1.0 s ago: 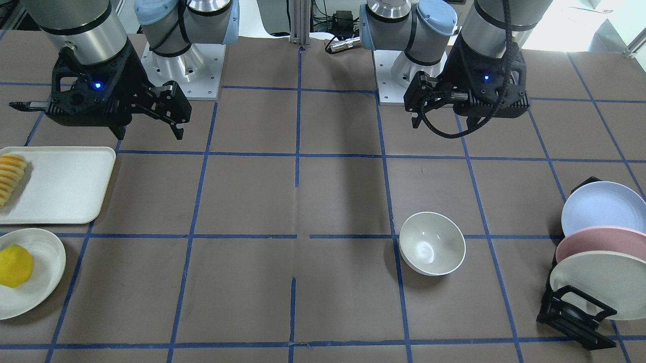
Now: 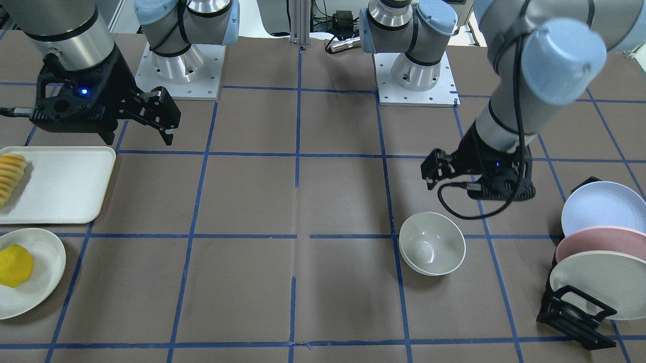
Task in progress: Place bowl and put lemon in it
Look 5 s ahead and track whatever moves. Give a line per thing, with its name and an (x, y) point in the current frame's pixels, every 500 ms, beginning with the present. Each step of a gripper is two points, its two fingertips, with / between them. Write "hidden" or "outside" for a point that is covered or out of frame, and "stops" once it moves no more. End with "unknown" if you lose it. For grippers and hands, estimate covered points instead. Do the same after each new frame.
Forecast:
white bowl: (432, 243) (432, 243) (432, 243) (423, 243) (407, 243) (380, 241) (329, 234) (296, 231) (296, 235) stops
yellow lemon: (14, 265) (14, 265) (14, 265) (14, 265) (14, 265) (12, 265) (6, 266) (22, 255) (79, 224) (143, 210) (216, 222)
robot's left gripper: (476, 189)/(431, 187) (487, 239)/(448, 236) (479, 253)/(445, 251) (465, 254)/(446, 253) (453, 251)/(453, 251) (400, 240)/(400, 240) (340, 228)/(340, 228) (324, 232)/(324, 232) (337, 238)/(326, 238) (396, 210)/(353, 209) (456, 154)/(409, 151)
robot's right gripper: (168, 141)/(115, 141) (77, 153)/(22, 156) outside outside (19, 254)/outside (33, 256)/outside (31, 258)/(3, 265) (13, 245)/outside (60, 202)/(25, 207) (180, 199)/(148, 200) (283, 213)/(255, 211)

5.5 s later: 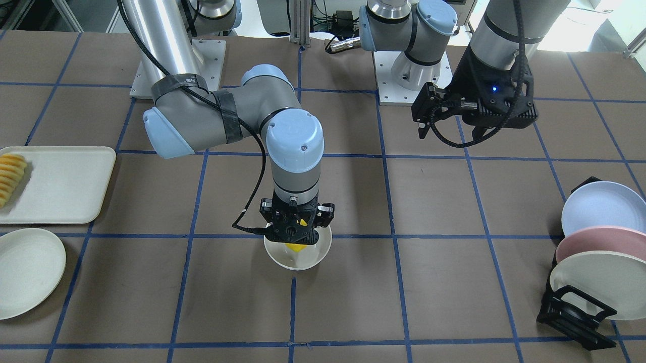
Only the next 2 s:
robot's right gripper: (309, 227)/(285, 225) (311, 235)/(288, 232) (312, 237)/(288, 235) (314, 229)/(274, 225) (286, 172)/(239, 168)

